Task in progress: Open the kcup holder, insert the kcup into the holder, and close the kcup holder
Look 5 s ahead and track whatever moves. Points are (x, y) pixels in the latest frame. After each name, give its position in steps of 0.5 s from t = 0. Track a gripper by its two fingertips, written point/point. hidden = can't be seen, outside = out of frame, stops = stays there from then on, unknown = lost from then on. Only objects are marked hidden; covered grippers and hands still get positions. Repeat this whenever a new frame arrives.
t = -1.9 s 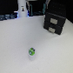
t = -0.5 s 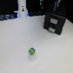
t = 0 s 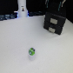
black k-cup drawer with grey handle: (56, 15) (56, 15) (56, 15) (56, 15) (56, 15) (56, 15) (56, 16) (56, 17) (55, 19) (54, 22) (53, 26)
robot gripper with teal fingertips: (47, 8)/(59, 10) (50, 10)/(61, 14) (51, 15)/(61, 19) (50, 20)/(60, 23) (50, 22)/(58, 25) (50, 22)/(57, 25) (50, 22)/(57, 25) (50, 24)/(57, 27) (48, 27)/(56, 30) (47, 30)/(56, 34) (46, 34)/(55, 39)

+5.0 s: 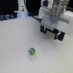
white k-cup with green lid: (32, 54) (32, 54) (32, 54) (32, 54) (32, 54) (32, 54) (32, 54) (32, 54) (32, 54) (32, 53) (35, 49)
black k-cup drawer with grey handle: (53, 26) (53, 28) stops
robot gripper with teal fingertips: (46, 34)/(55, 39) (44, 36)/(54, 43) (40, 38)/(50, 48) (35, 40)/(44, 54) (31, 43)/(35, 60) (30, 47)/(34, 64) (30, 47)/(34, 63) (30, 47)/(33, 63) (30, 49)/(33, 64) (31, 49)/(34, 63) (34, 44)/(37, 57)

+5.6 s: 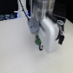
white k-cup with green lid: (38, 44) (44, 35) (50, 26) (56, 17) (58, 16) (58, 17) (56, 19) (55, 19) (55, 18) (55, 18) (55, 19)
robot gripper with teal fingertips: (37, 38)/(40, 50) (42, 30)/(47, 38) (47, 21)/(54, 27) (53, 13)/(61, 15) (54, 13)/(62, 16) (54, 14)/(62, 16) (53, 16)/(60, 19) (52, 17)/(59, 20) (52, 16)/(59, 19) (52, 16)/(59, 18) (52, 17)/(59, 19)

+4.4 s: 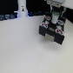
white k-cup with green lid: (55, 18) (55, 19) (55, 20) (54, 21) (54, 21) (54, 22) (54, 24) (53, 25) stops
robot gripper with teal fingertips: (52, 16)/(59, 18) (52, 17)/(59, 19) (51, 18)/(59, 21) (51, 19)/(58, 21) (51, 20)/(58, 22) (51, 21)/(58, 24) (50, 22)/(58, 24) (50, 20)/(61, 23) (50, 20)/(63, 22) (49, 23)/(63, 26) (47, 30)/(63, 34)

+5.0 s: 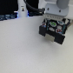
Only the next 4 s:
black k-cup drawer with grey handle: (53, 28) (53, 28) (53, 27) (54, 25) (54, 23) (55, 20) (55, 18) (56, 17) (56, 16)
robot gripper with teal fingertips: (47, 30)/(63, 34) (45, 35)/(59, 39) (45, 37)/(58, 40) (47, 36)/(58, 38) (50, 35)/(60, 35) (54, 32)/(63, 31) (58, 28)/(66, 26) (59, 25)/(67, 23) (61, 23)/(68, 21)

